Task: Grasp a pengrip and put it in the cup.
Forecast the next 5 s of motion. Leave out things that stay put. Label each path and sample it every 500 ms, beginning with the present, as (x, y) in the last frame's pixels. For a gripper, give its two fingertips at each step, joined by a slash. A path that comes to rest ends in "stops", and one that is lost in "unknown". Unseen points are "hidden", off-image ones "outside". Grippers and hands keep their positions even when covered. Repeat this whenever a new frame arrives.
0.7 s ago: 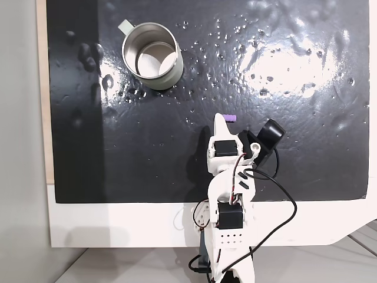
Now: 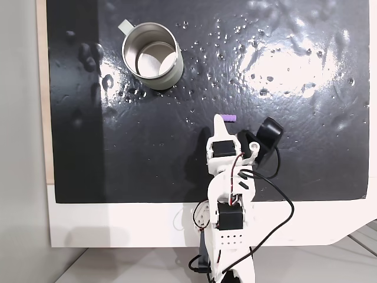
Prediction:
gripper: (223, 118)/(223, 118) (231, 118)/(232, 113) (241, 122)/(247, 102) (236, 125)/(241, 106) (232, 121)/(236, 103) (224, 122)/(225, 111) (226, 124)/(226, 123) (233, 116)/(233, 115) (216, 81)/(216, 80) (174, 57)/(174, 56) (147, 63)/(146, 61)

